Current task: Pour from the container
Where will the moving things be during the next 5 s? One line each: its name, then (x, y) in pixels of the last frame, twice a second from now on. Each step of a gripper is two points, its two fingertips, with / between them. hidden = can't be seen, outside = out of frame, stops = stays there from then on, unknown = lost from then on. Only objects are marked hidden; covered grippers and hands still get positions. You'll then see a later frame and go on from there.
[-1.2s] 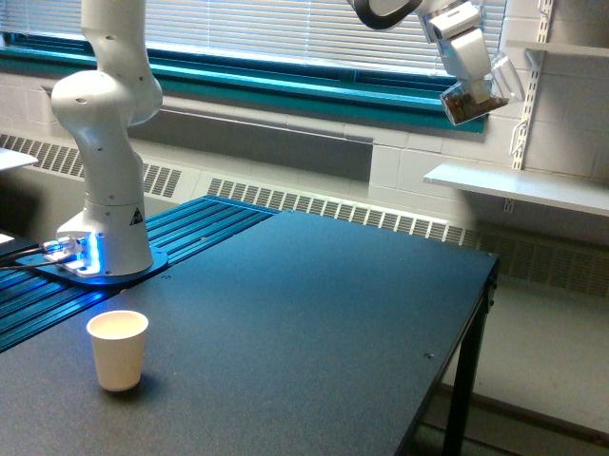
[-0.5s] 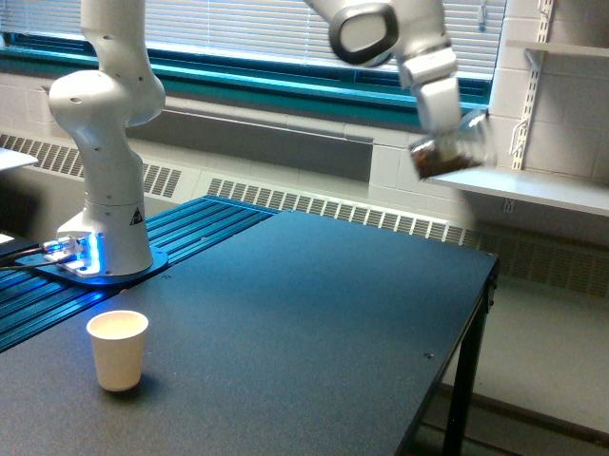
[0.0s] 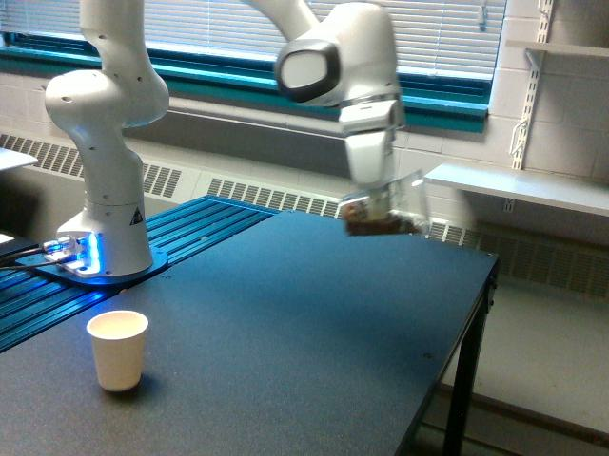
clear plastic cup: (385, 207) (330, 212) (270, 218) (202, 225) (144, 233) (127, 244) (110, 254) (104, 261) (105, 266) (102, 270) (95, 272)
brown almonds: (379, 224) (321, 229) (259, 232) (190, 234) (134, 237) (120, 250) (106, 262) (101, 270) (102, 275) (97, 278) (89, 279)
gripper: (388, 212)/(388, 211) (325, 227)/(326, 227) (274, 225)/(276, 225) (198, 229)/(202, 229) (132, 232)/(137, 232) (113, 247)/(118, 247) (96, 254)/(101, 254) (91, 258)/(96, 258) (90, 261)/(95, 261) (89, 267)/(95, 267) (82, 268)/(87, 268)

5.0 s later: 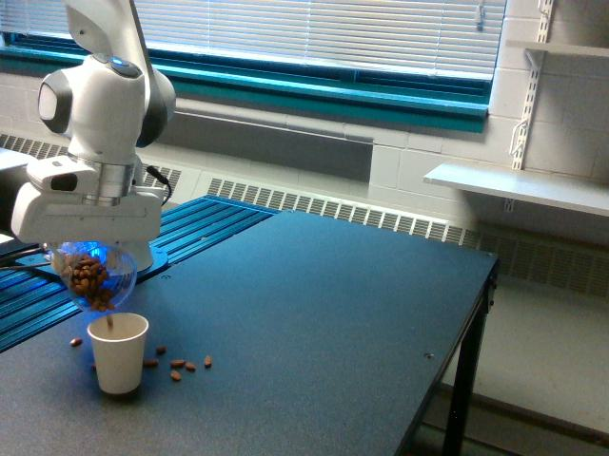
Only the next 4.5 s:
brown almonds: (89, 279) (82, 276) (81, 274) (84, 277) (88, 283) (94, 292) (94, 296) (100, 313) (106, 329) (118, 361)

